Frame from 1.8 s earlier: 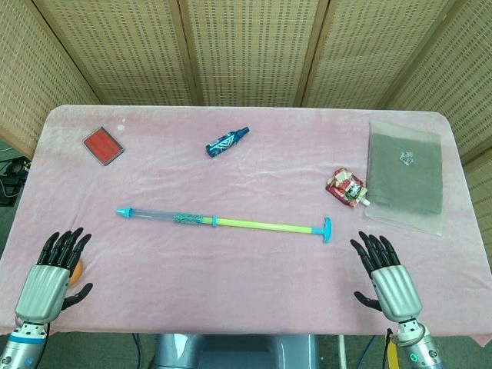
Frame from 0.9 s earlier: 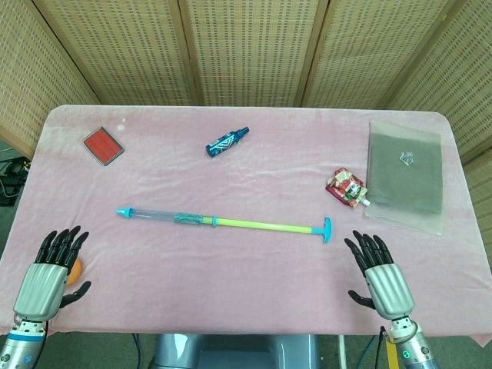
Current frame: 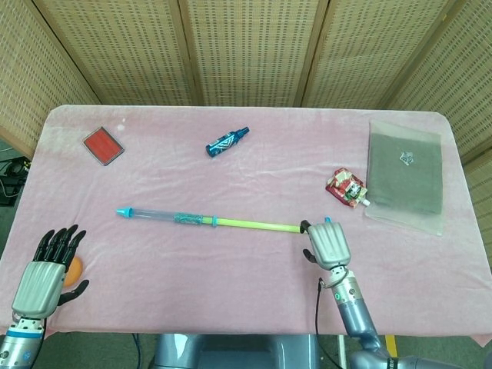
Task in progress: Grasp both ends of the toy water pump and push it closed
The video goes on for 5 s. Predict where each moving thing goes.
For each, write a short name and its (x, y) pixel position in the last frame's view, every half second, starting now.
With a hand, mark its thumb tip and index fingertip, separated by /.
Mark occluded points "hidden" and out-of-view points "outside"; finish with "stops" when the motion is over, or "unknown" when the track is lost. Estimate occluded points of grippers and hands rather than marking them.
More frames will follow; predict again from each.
green and blue toy water pump: (224, 221) (224, 221) (224, 221) (225, 221) (224, 221) (222, 217) (221, 211) (221, 202) (223, 200) stops
left hand: (87, 281)/(85, 231) (87, 281)/(85, 231) (87, 280)/(85, 230) (87, 280)/(86, 230) (89, 280)/(88, 231) (96, 271)/(96, 221) (104, 252)/(106, 204) (111, 221)/(115, 190) (114, 209)/(119, 179) (113, 205)/(117, 176) (109, 203)/(114, 175)
right hand: (304, 251)/(302, 231) (306, 245)/(304, 228) (309, 238)/(308, 224) (314, 234)/(313, 225) (314, 234)/(314, 225) (314, 228)/(314, 219) (315, 219)/(314, 211) (319, 214)/(318, 205) (322, 213)/(321, 205) (324, 216)/(323, 207) (325, 218)/(324, 209)

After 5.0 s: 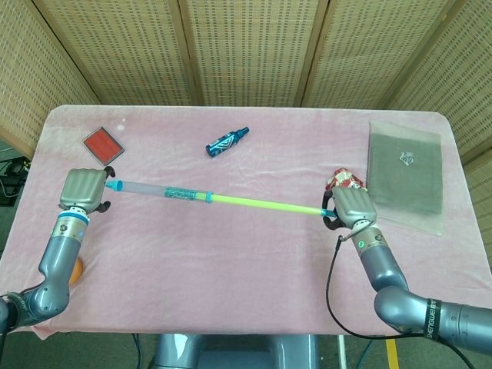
green and blue toy water pump: (224, 199) (228, 201) (228, 201) (228, 205) (228, 207) (227, 209) (227, 214) (229, 223) (228, 230) (228, 235) (235, 255)
left hand: (109, 203)/(114, 175) (111, 201)/(115, 175) (114, 202)/(118, 177) (118, 200)/(122, 182) (120, 200)/(123, 185) (124, 201)/(128, 187) (133, 204)/(138, 191) (151, 218)/(155, 204) (161, 228)/(166, 215) (166, 232)/(171, 221) (157, 241)/(168, 198)
right hand: (325, 218)/(324, 209) (329, 221)/(328, 211) (331, 222)/(330, 213) (330, 225)/(329, 216) (329, 226)/(329, 217) (325, 230)/(324, 220) (317, 234)/(316, 224) (305, 238)/(304, 229) (291, 242)/(289, 233) (285, 247)/(283, 237) (304, 264)/(294, 234)

